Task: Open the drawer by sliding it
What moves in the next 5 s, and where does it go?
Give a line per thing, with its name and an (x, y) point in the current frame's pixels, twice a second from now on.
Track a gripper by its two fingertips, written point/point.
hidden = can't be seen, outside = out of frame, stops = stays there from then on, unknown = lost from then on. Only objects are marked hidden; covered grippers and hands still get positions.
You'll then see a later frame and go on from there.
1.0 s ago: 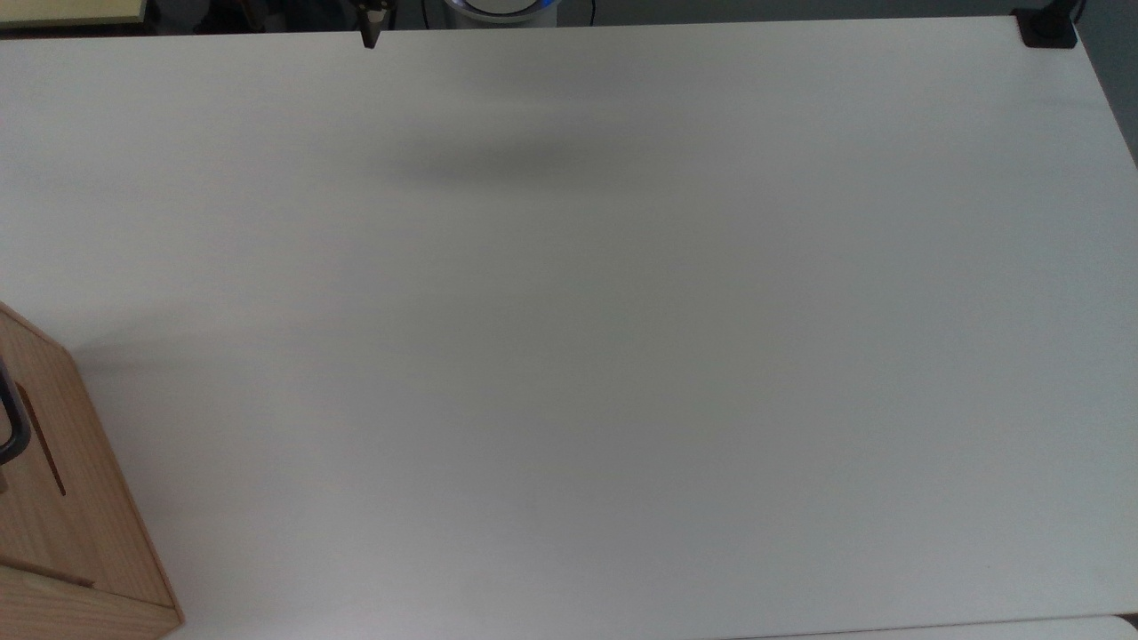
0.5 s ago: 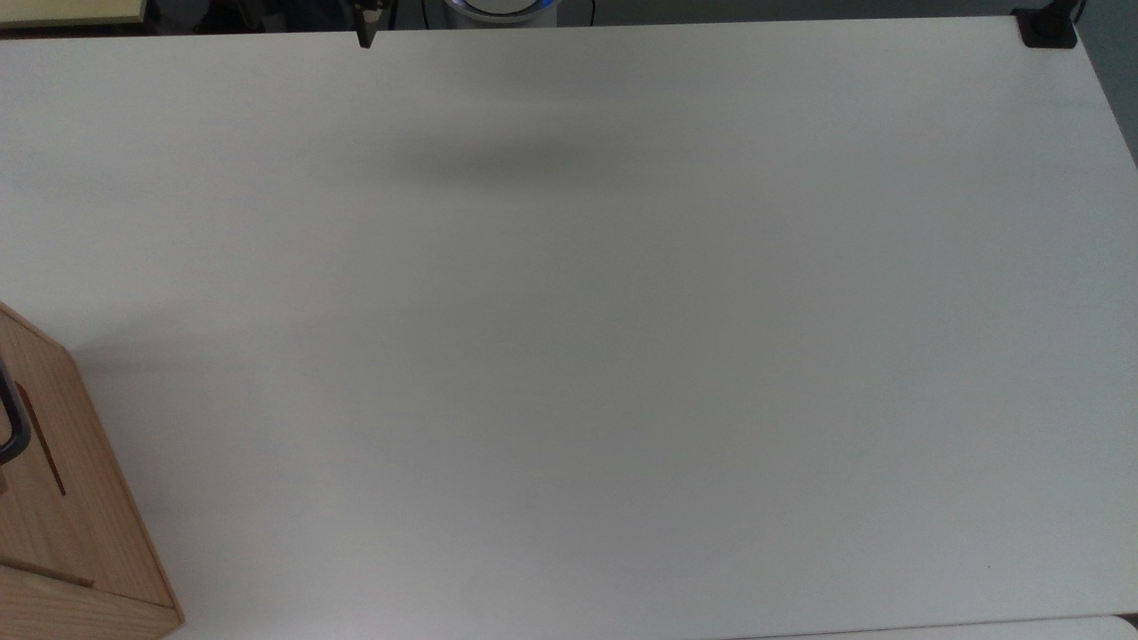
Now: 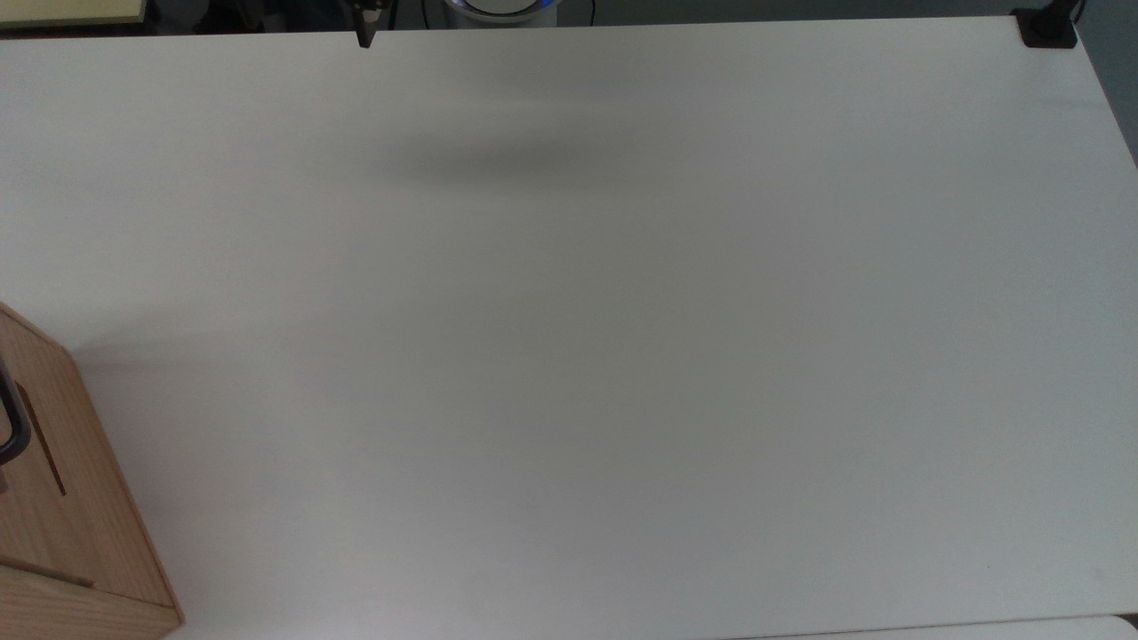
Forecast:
wooden drawer with black handle: (25, 452) (25, 452) (25, 452) (25, 452) (25, 452) (25, 452) (25, 452) (25, 452) (27, 452) (30, 452) (60, 430)
gripper: (258, 26)/(360, 43) (260, 27)/(362, 44) (274, 32)/(376, 44) (226, 55)/(341, 56) (62, 146)/(200, 162) outside/(90, 309) outside/(61, 334) outside/(36, 348) outside outside (61, 328)/(87, 330)

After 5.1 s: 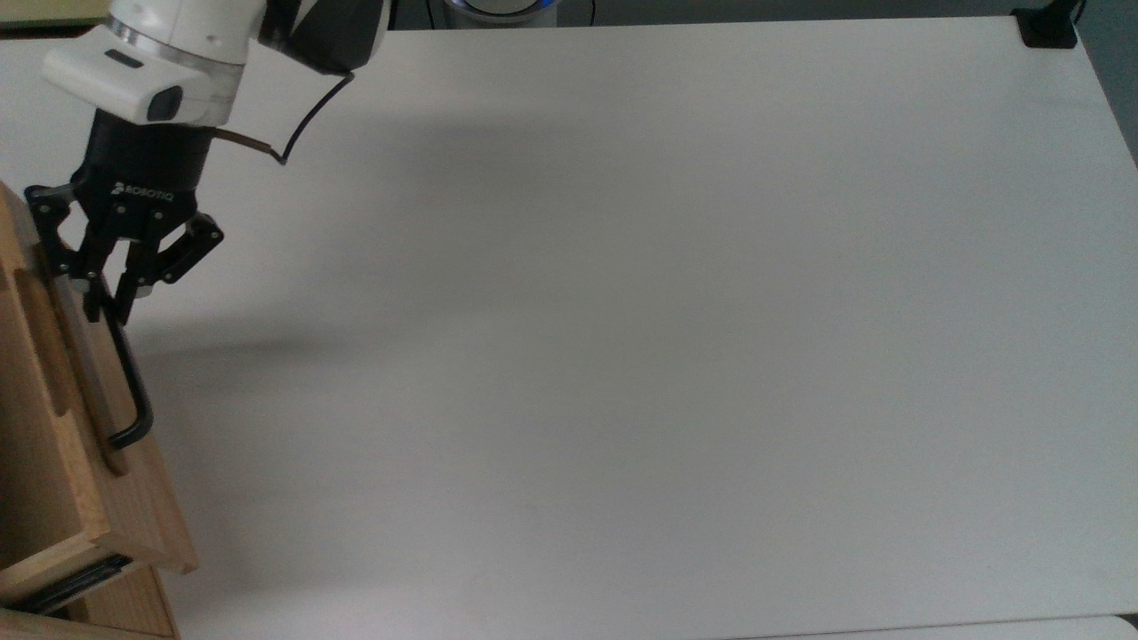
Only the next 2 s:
wooden drawer with black handle: (66, 427) (89, 403) stops
gripper: (86, 321)/(111, 323) (171, 257)/(182, 258) (234, 209)/(237, 209) (172, 233)/(225, 242) (322, 193)/(421, 219)

